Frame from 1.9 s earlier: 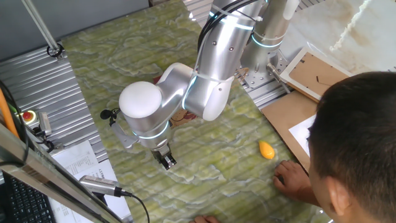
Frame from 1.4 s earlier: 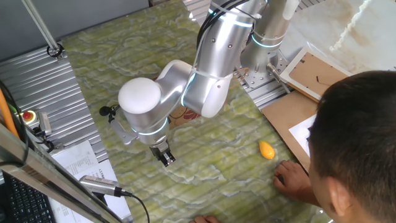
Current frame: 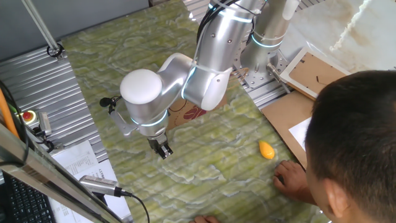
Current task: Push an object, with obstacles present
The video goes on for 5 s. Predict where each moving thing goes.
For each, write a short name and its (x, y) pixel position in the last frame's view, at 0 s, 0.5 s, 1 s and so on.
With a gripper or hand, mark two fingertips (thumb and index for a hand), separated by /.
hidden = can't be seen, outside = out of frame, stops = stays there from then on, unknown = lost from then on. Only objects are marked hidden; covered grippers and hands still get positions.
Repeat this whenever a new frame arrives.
hand on the left: (215, 220)/(197, 221) (215, 220)/(197, 221) (215, 220)/(197, 221) (215, 220)/(197, 221) (215, 220)/(197, 221) (215, 220)/(197, 221) (215, 220)/(197, 221) (215, 220)/(197, 221) (206, 216)/(190, 218) (197, 213)/(184, 215) (189, 210)/(179, 212)
gripper: (162, 154)/(162, 154) (161, 151)/(161, 151) (161, 151)/(161, 151) (161, 152)/(161, 152) (161, 152)/(161, 152) (161, 152)/(161, 152) (160, 154)/(160, 154) (156, 153)/(156, 153) (153, 150)/(153, 150) (150, 146)/(150, 146) (146, 141)/(146, 141)

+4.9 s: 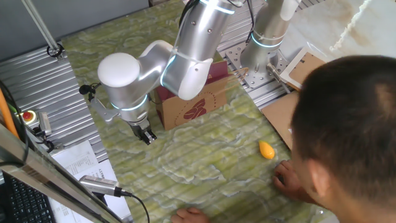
gripper: (146, 141)/(146, 141) (145, 140)/(145, 140) (144, 137)/(144, 137) (143, 136)/(143, 136) (142, 134)/(142, 134) (140, 132)/(140, 132) (139, 129)/(139, 129) (139, 126)/(139, 126) stops

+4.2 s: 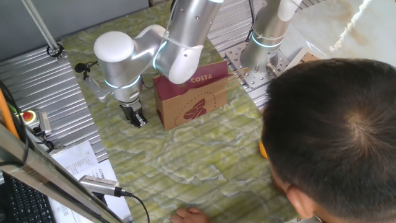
gripper: (137, 127)/(137, 127) (137, 125)/(137, 125) (136, 125)/(136, 125) (136, 124)/(136, 124) (136, 125)/(136, 125) (133, 128)/(133, 128) (130, 128)/(130, 128) (130, 125)/(130, 125) (129, 124)/(129, 124) (129, 122)/(129, 122) (127, 127)/(127, 127)

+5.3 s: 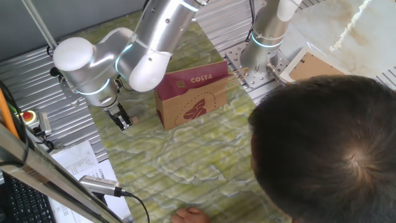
gripper: (127, 126)/(127, 126) (130, 126)/(130, 126) (132, 126)/(132, 126) (134, 124)/(134, 124) (135, 120)/(135, 120) (136, 120)/(136, 120) (139, 121)/(139, 121) (141, 119)/(141, 119) (142, 119)/(142, 119) (142, 114)/(142, 114) (141, 110)/(141, 110)

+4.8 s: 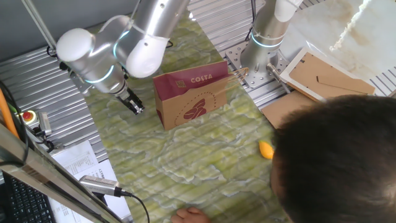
gripper: (141, 111)/(141, 111) (141, 109)/(141, 109) (140, 104)/(140, 104) (140, 101)/(140, 101) (137, 102)/(137, 102) (130, 108)/(130, 108) (129, 109)/(129, 109) (130, 109)/(130, 109) (133, 105)/(133, 105) stops

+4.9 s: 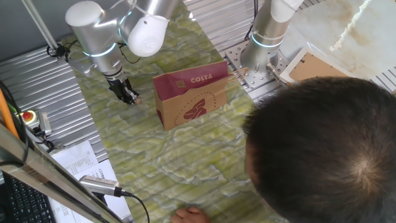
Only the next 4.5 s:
small wooden block: (137, 101) (137, 100) (138, 100) (139, 99) (140, 98) (141, 97) (141, 97) (143, 95) (148, 89) (151, 87)
gripper: (132, 107)/(132, 107) (134, 105)/(134, 105) (135, 105)/(135, 105) (137, 103)/(137, 103) (139, 101)/(139, 101) (138, 102)/(138, 102) (138, 101)/(138, 101) (141, 98)/(141, 98) (149, 91)/(149, 91) (150, 91)/(150, 91)

